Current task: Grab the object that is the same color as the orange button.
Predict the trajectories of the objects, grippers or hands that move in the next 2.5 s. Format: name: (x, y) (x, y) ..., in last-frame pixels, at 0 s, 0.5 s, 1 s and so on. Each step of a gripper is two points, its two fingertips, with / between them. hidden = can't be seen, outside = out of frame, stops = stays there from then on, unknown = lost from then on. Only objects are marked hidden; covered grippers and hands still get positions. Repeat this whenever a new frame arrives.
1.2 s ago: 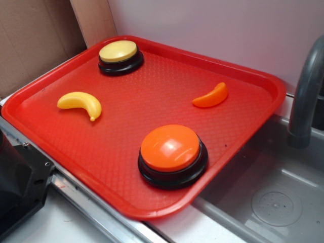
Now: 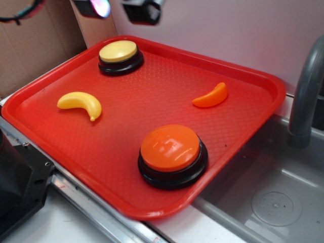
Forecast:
orange toy fruit slice: (213, 97) (213, 97) (213, 97) (208, 96) (203, 94) (154, 44)
robot's right gripper: (112, 25)/(151, 29) (165, 67)/(203, 73) (197, 83)/(233, 89) (205, 97)/(239, 106) (206, 99)/(226, 105) (157, 41)/(175, 47)

